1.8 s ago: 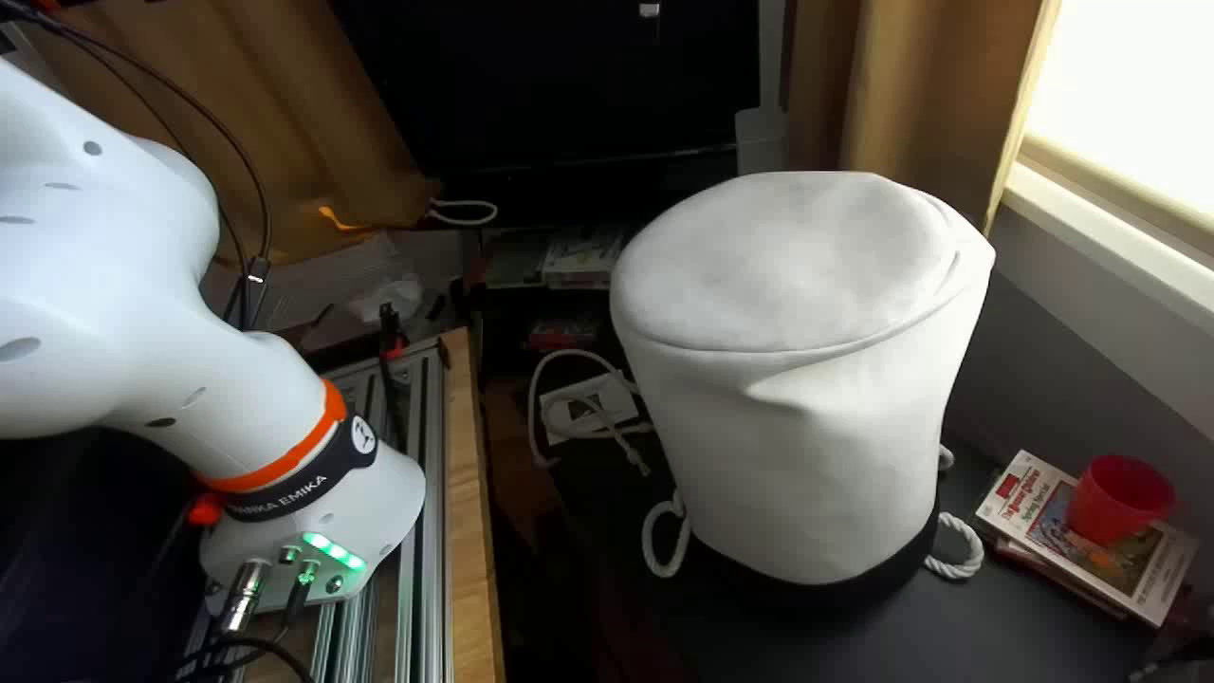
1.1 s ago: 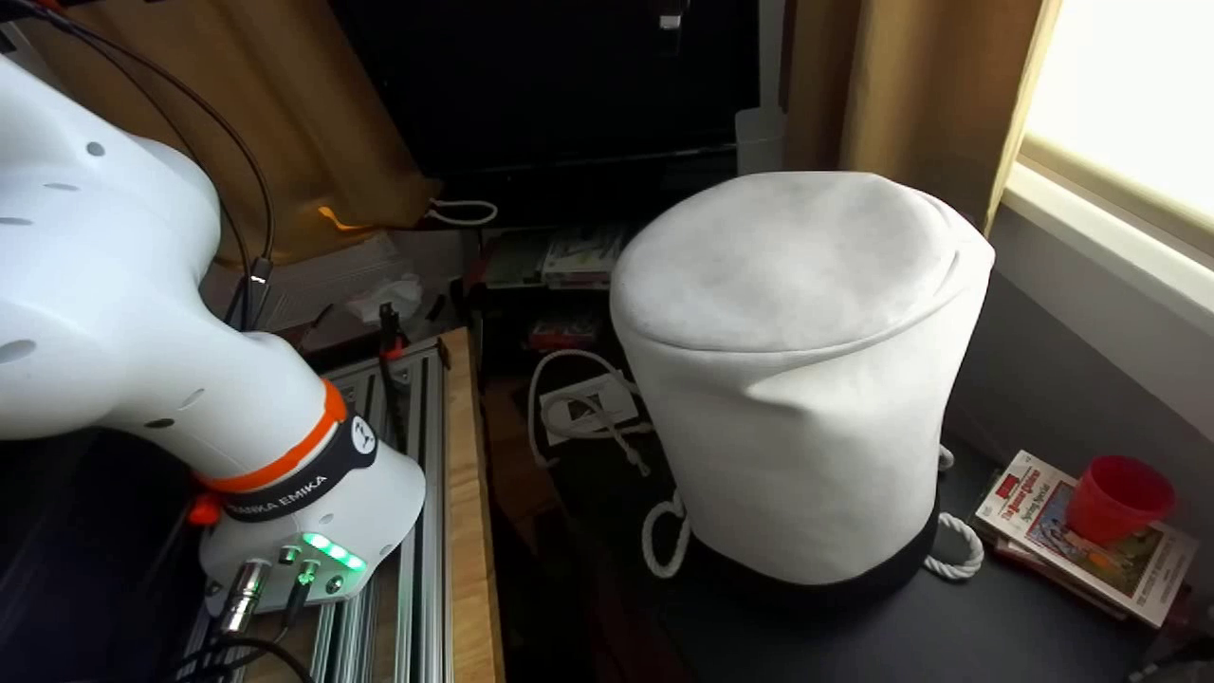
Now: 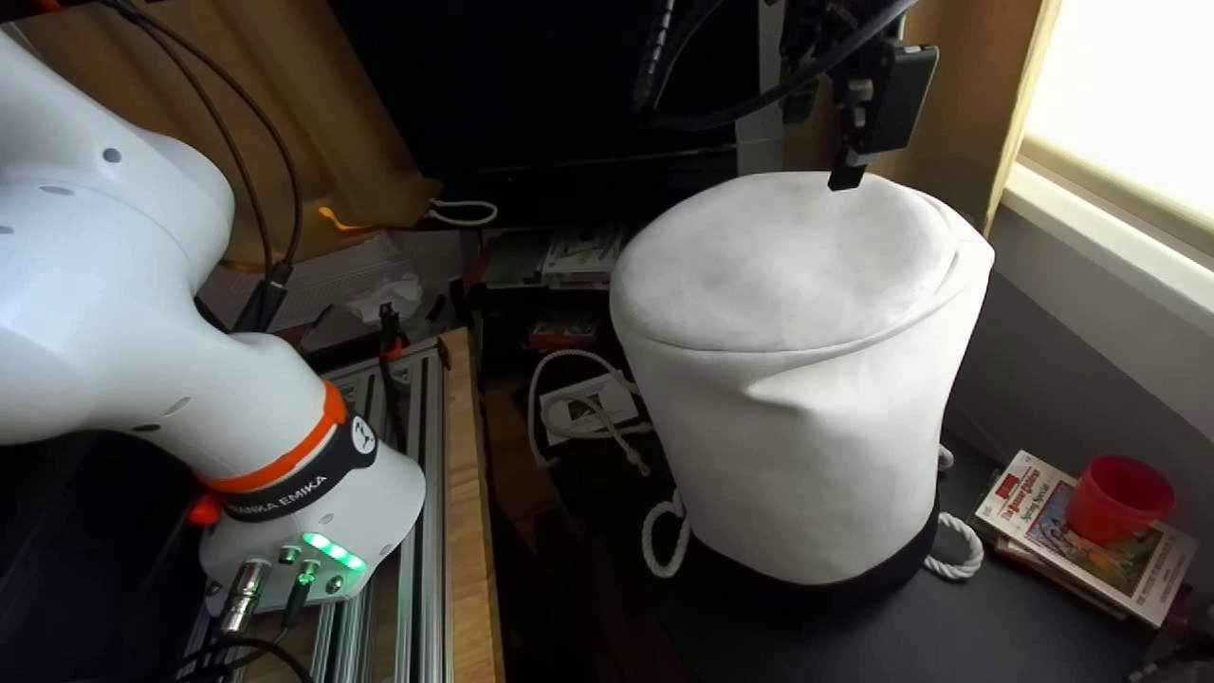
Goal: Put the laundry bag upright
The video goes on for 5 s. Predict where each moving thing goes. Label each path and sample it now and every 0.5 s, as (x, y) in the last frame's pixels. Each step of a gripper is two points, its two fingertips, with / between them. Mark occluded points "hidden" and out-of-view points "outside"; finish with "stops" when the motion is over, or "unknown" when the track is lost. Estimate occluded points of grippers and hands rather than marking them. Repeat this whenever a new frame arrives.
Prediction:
white and black laundry bag: (801, 379) (801, 379) (801, 379) (801, 379) (805, 381) (823, 396) (871, 440) (875, 448) (861, 445) (834, 439) (811, 434)
gripper: (845, 187)/(799, 127) (869, 237)/(806, 176) (906, 319)/(836, 247) (883, 369)/(830, 291) (868, 368)/(837, 316) (877, 320)/(870, 311) (912, 273)/(904, 265) (858, 245)/(851, 239) (803, 249)/(795, 240) (772, 260)/(748, 225) (762, 257)/(734, 209)

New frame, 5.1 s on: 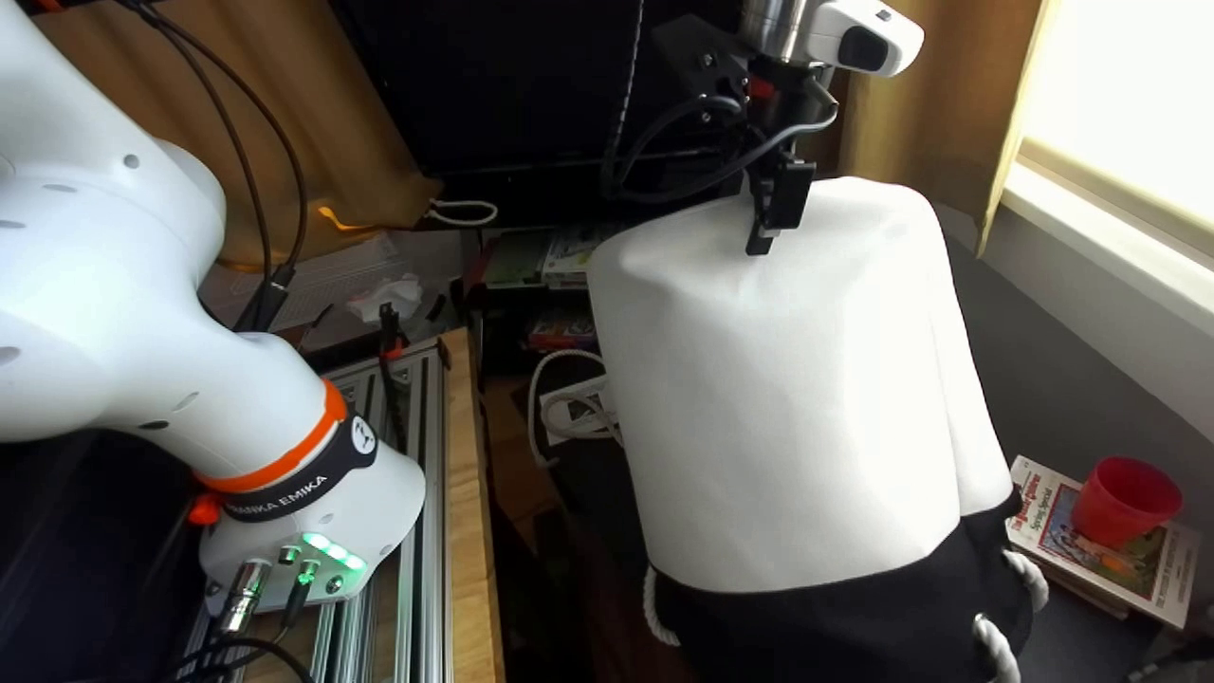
white and black laundry bag: (806, 433) (786, 419) (782, 398) (775, 369) (761, 341) stops
gripper: (758, 253)/(729, 207) (775, 235)/(734, 194) (795, 221)/(745, 183) (788, 187)/(735, 149) (770, 214)/(720, 174) (817, 252)/(769, 206) (845, 346)/(812, 276) (802, 392)/(783, 314) (770, 415)/(757, 338) (752, 419)/(738, 344) (770, 395)/(754, 329)

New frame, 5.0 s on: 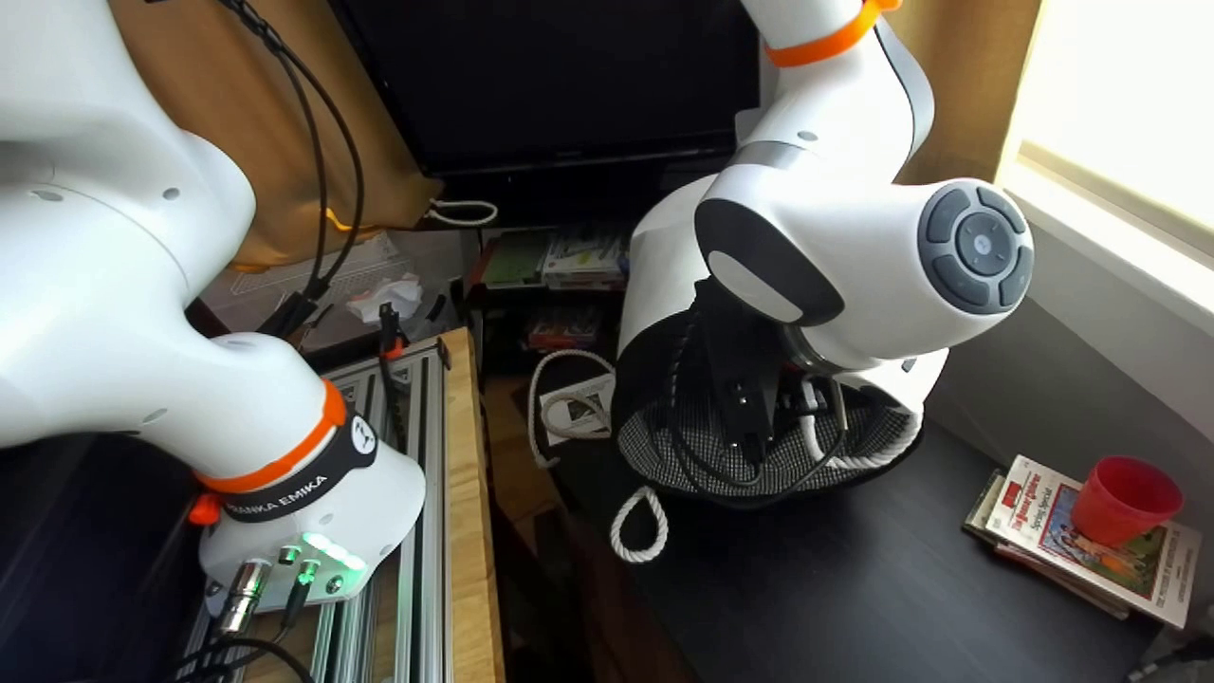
white and black laundry bag: (764, 341) (774, 341) (783, 341) (796, 344) (821, 357) (844, 366) (874, 383) (895, 393) (859, 376) (841, 336) (801, 332)
gripper: (770, 395)/(754, 329) (770, 360)/(763, 334) (774, 307)/(772, 301) (779, 265)/(776, 260) (779, 230)/(776, 226) (794, 211)/(790, 208) (785, 206)/(781, 205) (785, 208)/(781, 208) (779, 221)/(751, 217) (765, 200)/(721, 184) (739, 178)/(701, 149)

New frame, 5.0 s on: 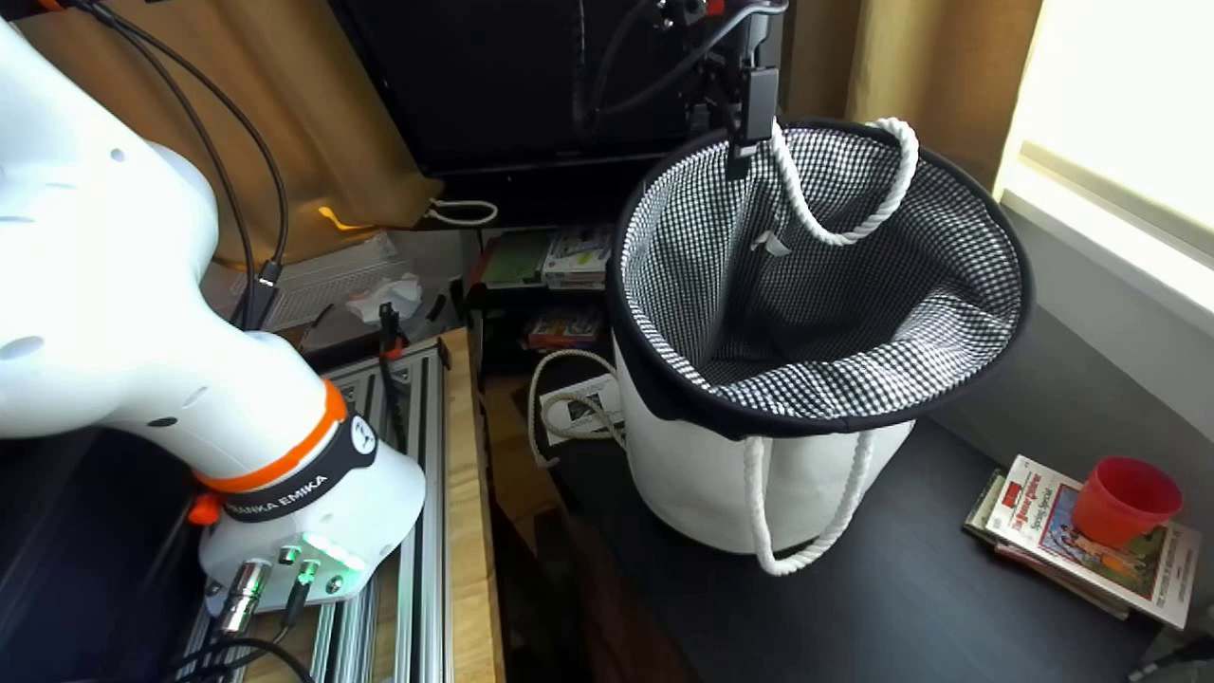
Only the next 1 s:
white and black laundry bag: (801, 332) (785, 334) (770, 337)
gripper: (739, 178)/(701, 149) (773, 60)/(724, 35) outside

